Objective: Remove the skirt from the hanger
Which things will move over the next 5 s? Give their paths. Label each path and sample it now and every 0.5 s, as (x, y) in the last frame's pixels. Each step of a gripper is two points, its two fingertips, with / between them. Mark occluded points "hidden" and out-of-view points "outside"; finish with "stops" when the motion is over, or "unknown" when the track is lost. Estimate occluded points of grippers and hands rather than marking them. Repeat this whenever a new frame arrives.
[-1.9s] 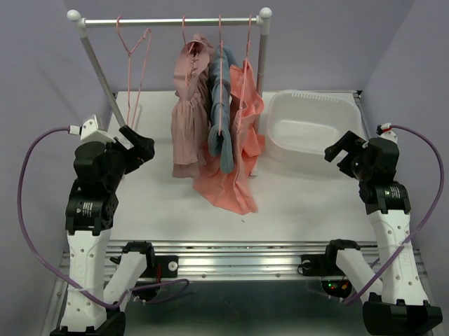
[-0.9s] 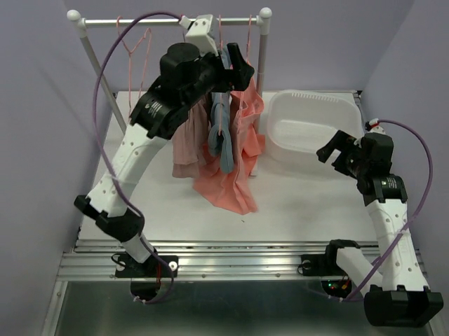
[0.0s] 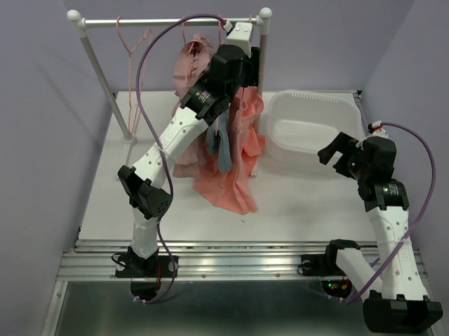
salmon pleated skirt: (232, 148) (232, 148) (231, 147) (230, 147) (226, 159) (218, 193) (216, 199) stops
blue denim skirt: (220, 108) (219, 108) (220, 108) (219, 108) (219, 108) (225, 100) (222, 99) (226, 99) stops
pink wire hanger: (245, 76) (244, 76) (245, 74) (240, 82) (231, 110) (228, 157) (228, 161) (226, 155) stops
robot's left gripper: (240, 65)/(256, 67) (247, 64)/(247, 64) (248, 60)/(248, 60) (236, 60)/(236, 60) (233, 94)/(233, 94) (227, 148)/(227, 148) (230, 142)/(230, 142) (227, 138)/(227, 138) (226, 140)/(226, 140) (225, 140)/(225, 140) (224, 137)/(224, 137)
robot's right gripper: (319, 151)/(340, 161) (320, 151)/(342, 161) (320, 151)/(343, 161) (321, 151)/(343, 161) (314, 156)/(336, 163) (286, 172)/(301, 168) (244, 207)/(253, 190) (233, 222)/(236, 196) (227, 214)/(231, 188) (225, 200)/(225, 199) (230, 209)/(230, 209)

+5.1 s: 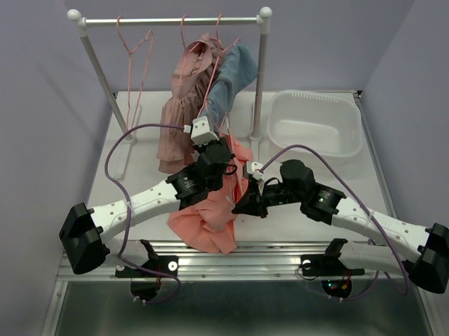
salmon pleated skirt: (214, 200) (213, 203) (217, 199) (222, 201) (223, 201) (225, 200) (229, 197) (234, 192) (264, 152) (314, 98) (334, 86)
pink wire hanger: (223, 154) (224, 156) (223, 157) (219, 171) (214, 178) (210, 182) (206, 188) (198, 196) (198, 194) (199, 193) (200, 191)
robot's left gripper: (223, 137)/(223, 137) (221, 142)/(221, 142) (224, 142)/(224, 142) (219, 164)/(219, 164) (216, 168)/(216, 168) (211, 172)/(211, 172) (210, 181)/(210, 181) (199, 190)/(199, 190) (198, 187)/(198, 187) stops
robot's right gripper: (231, 212)/(231, 212) (235, 211)/(235, 211) (245, 209)/(252, 200) (251, 190)/(273, 179) (245, 177)/(266, 166) (256, 161)/(256, 161) (267, 145)/(267, 145) (265, 146)/(265, 146) (299, 61)/(299, 61) outside outside

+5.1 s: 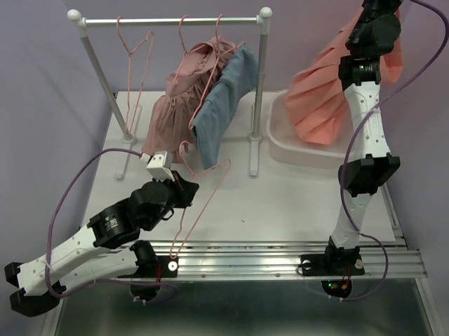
salmon pleated skirt: (337, 84) (333, 94) (313, 100) (312, 112) (310, 114) (311, 117) (309, 116) (312, 92) (313, 105) (309, 123) (308, 128)
pink wire hanger: (200, 191) (202, 188) (206, 186) (208, 186) (208, 187) (209, 186) (209, 185) (209, 183) (210, 182) (212, 180) (217, 177)
robot's left gripper: (198, 185)/(198, 185) (201, 182)/(201, 182) (204, 180)/(204, 180) (206, 179)/(206, 179) (208, 179)/(208, 179) (209, 179)/(209, 179) (209, 178)/(209, 178) (209, 176)/(209, 176) (209, 176)/(209, 176) (212, 174)/(212, 174) (217, 172)/(217, 172)
robot's right gripper: outside (345, 42)/(345, 42) (308, 62)/(308, 62) (328, 120)/(328, 120) (317, 135)/(337, 142) (302, 103)/(326, 105) (298, 108)/(298, 108) (318, 65)/(319, 65) (331, 82)/(331, 82) (318, 107)/(318, 107) (311, 101)/(336, 106)

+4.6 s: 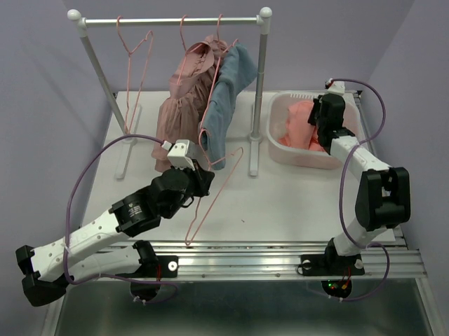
pink wire hanger: (213, 179) (218, 177) (223, 165) (228, 130) (236, 88) (242, 64) (233, 62) (241, 69) (244, 73) (246, 71) (250, 64)
robot's left gripper: (212, 173)/(212, 173) (218, 172)/(218, 172) (225, 164)/(225, 164) (234, 121)/(234, 121) (235, 69)/(235, 69) (235, 50)/(235, 50) (237, 48)/(237, 48) (242, 54)/(245, 54) (236, 61)/(256, 64) (240, 65)/(271, 76) (206, 60)/(236, 67)
robot's right gripper: (316, 110)/(317, 110) (315, 99)/(340, 105) (322, 118)/(346, 129) (319, 137)/(343, 147) (320, 138)/(345, 148) (321, 138)/(345, 147) (320, 140)/(344, 150) stops

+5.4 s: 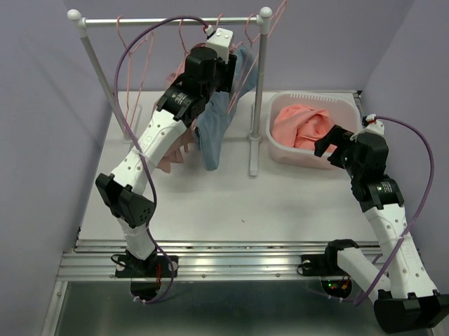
blue denim skirt: (222, 104) (225, 105) (214, 102) (204, 178) (207, 177) (210, 178) (242, 166) (290, 144) (320, 110) (314, 103) (307, 123)
dusty pink ruffled skirt: (188, 104) (187, 105) (180, 107) (192, 94) (189, 94) (190, 94) (192, 97) (192, 99) (191, 98) (192, 98) (196, 95)
pink wire hanger: (255, 54) (251, 68) (244, 70) (248, 68) (251, 63) (246, 68) (245, 70) (249, 66) (244, 68) (248, 67) (244, 69)
pink wire hanger: (217, 71) (216, 72) (202, 74) (198, 150) (195, 153) (192, 155) (193, 167) (195, 180) (197, 175) (198, 168) (199, 158)
robot's left gripper: (215, 70)/(230, 74) (219, 74)/(219, 74) (203, 71)/(203, 71) (201, 145)/(201, 145) (199, 146)/(199, 146) (197, 146)/(197, 146) (195, 168)/(195, 168) (193, 178)/(193, 178) (191, 176)/(191, 176) (194, 163)/(194, 163) (195, 149)/(195, 149)
robot's right gripper: (318, 141)/(341, 150) (316, 141)/(340, 150) (309, 143)/(332, 149) (280, 173)/(297, 165) (224, 240)/(230, 214) (219, 207)/(219, 206) (269, 151)/(269, 151) (342, 78)/(343, 78) (364, 11)/(364, 11) (342, 72)/(342, 72) (314, 130)/(334, 135)

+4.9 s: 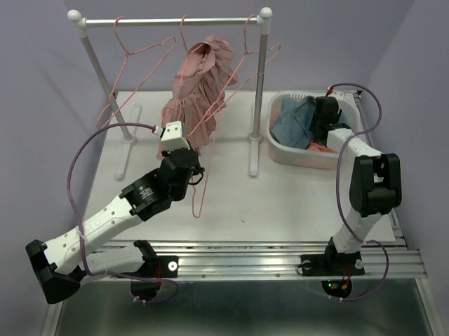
dusty pink ruffled skirt: (196, 95) (195, 94) (196, 96) (196, 105) (198, 108) (198, 107) (200, 108) (202, 109) (196, 106) (182, 109) (179, 171)
pink wire hanger: (199, 161) (199, 148) (196, 117) (209, 76) (221, 55) (215, 65) (217, 72) (219, 70) (215, 73) stops
pink wire hanger: (189, 66) (189, 66) (189, 67) (191, 67) (191, 68) (190, 68) (191, 69) (192, 69) (189, 69) (163, 76) (167, 142)
robot's left gripper: (195, 152)/(195, 152) (193, 148)/(193, 148) (187, 115)/(187, 115) (200, 79)/(200, 79) (214, 48)/(214, 48) (209, 56)/(214, 56) (190, 56)/(221, 59) (172, 60)/(202, 59) (191, 63)/(191, 63) (165, 55)/(165, 55) (173, 131)/(173, 131)
robot's right gripper: (319, 124)/(330, 127) (316, 109)/(341, 116) (316, 109)/(342, 114) (320, 108)/(346, 112) (324, 108)/(351, 113) (324, 110)/(350, 116) (322, 110)/(348, 115) (320, 111)/(345, 115) (319, 111)/(345, 115) (315, 116)/(340, 119) (297, 150)/(316, 147)

